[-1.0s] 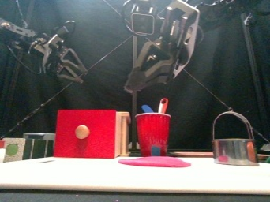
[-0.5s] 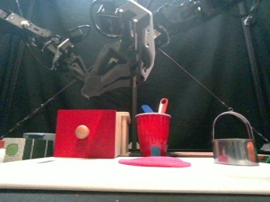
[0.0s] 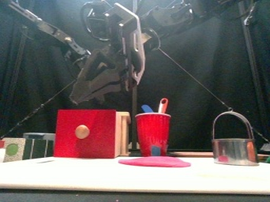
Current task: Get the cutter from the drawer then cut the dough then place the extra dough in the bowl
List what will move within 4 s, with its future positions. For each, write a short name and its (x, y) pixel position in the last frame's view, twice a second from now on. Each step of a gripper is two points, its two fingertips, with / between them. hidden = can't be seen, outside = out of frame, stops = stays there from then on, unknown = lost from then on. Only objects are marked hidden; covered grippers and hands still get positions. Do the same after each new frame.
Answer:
robot's left gripper: (104, 103)/(105, 101) (107, 116)/(107, 114) (107, 121)/(106, 119) (107, 125)/(105, 123) (113, 124)/(112, 122) (113, 127)/(112, 125) stops
robot's right gripper: (82, 87)/(83, 89) (78, 102)/(80, 105) (75, 112)/(77, 113) (82, 123)/(84, 124) (80, 126)/(81, 127) (80, 127)/(81, 128) (82, 129)/(83, 129) (88, 132)/(89, 132) (92, 133)/(93, 133)

